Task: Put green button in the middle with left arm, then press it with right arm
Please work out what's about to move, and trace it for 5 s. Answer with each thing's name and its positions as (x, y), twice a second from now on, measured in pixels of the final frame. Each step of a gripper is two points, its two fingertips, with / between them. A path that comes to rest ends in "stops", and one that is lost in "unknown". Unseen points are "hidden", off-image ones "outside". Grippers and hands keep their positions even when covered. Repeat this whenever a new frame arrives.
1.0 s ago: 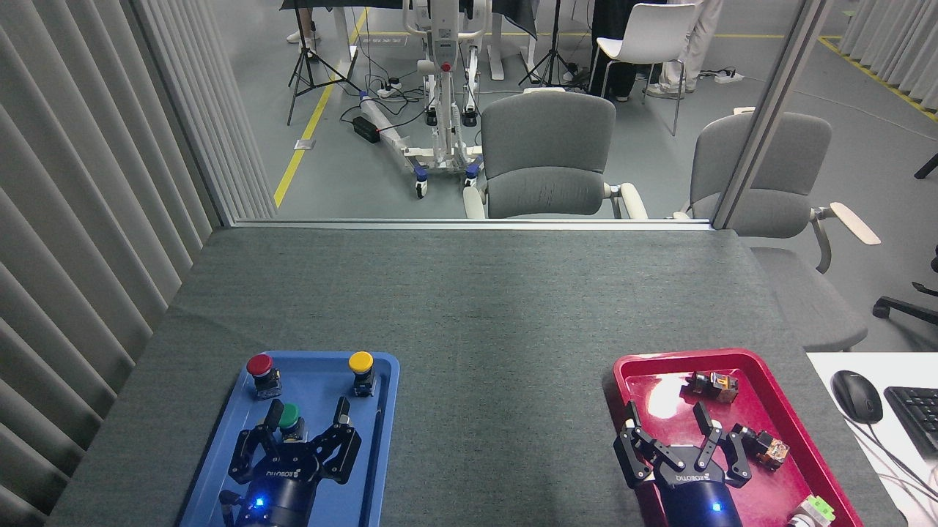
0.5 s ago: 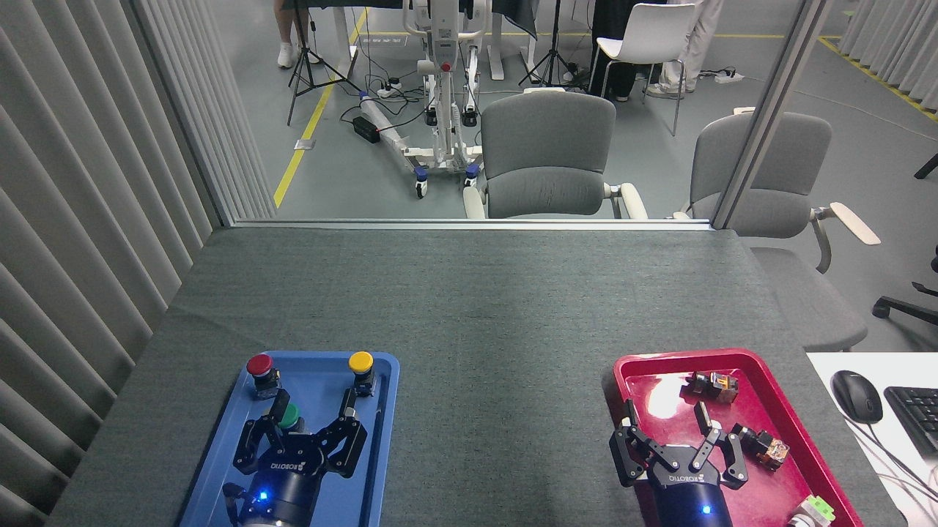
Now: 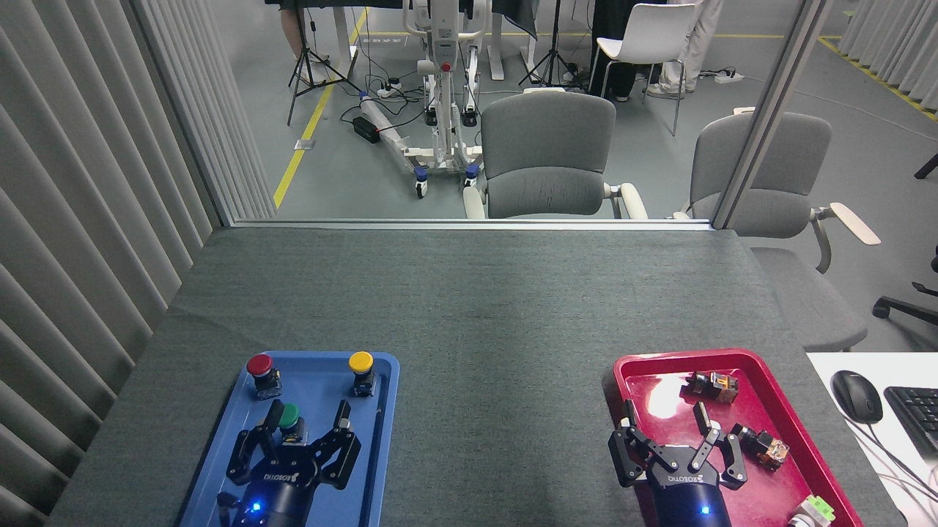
green push button: (290, 426) (290, 426) (290, 426) (290, 423) (325, 414) (484, 429) (516, 430) (503, 435) stops
robot's left gripper: (278, 398)/(339, 397) (257, 454)/(317, 448) (259, 432)/(314, 427) (279, 413)/(291, 412) (318, 377)/(318, 377) (507, 414)/(507, 414) (529, 421)/(529, 421) (488, 410)/(532, 438) (447, 395)/(496, 423) (236, 400)/(298, 404) (213, 411)/(275, 414)
robot's right gripper: (695, 402)/(629, 401) (694, 402)/(628, 401) (689, 402)/(624, 402) (684, 403)/(618, 403) (677, 403)/(612, 402) (677, 401)/(612, 401) (681, 404)/(615, 404) (681, 406)/(616, 406) (673, 404)/(613, 404) (604, 395)/(575, 398) (537, 398)/(523, 402)

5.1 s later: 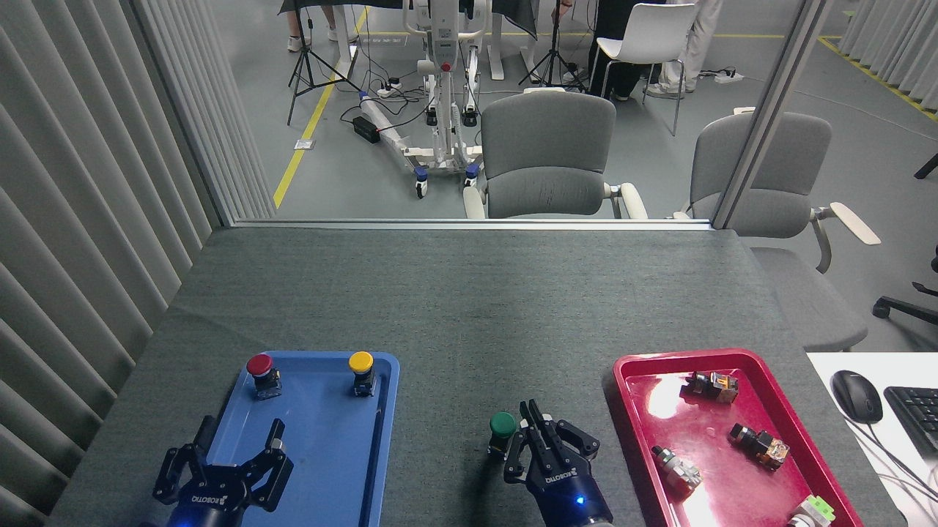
robot's left gripper: (212, 412)/(274, 414) (215, 419)/(276, 420) (216, 421)/(277, 422) (216, 421)/(277, 422) (218, 420)/(279, 421) (218, 424)/(279, 425) (341, 402)/(392, 426) (441, 426)/(486, 458) (423, 415)/(470, 442) (223, 409)/(282, 411) (209, 422)/(268, 422)
robot's right gripper: (532, 401)/(518, 405) (519, 413)/(505, 418) (515, 417)/(502, 422) (538, 376)/(503, 386) (613, 394)/(555, 401) (666, 425)/(605, 428) (677, 426)/(616, 428) (687, 426)/(624, 426) stops

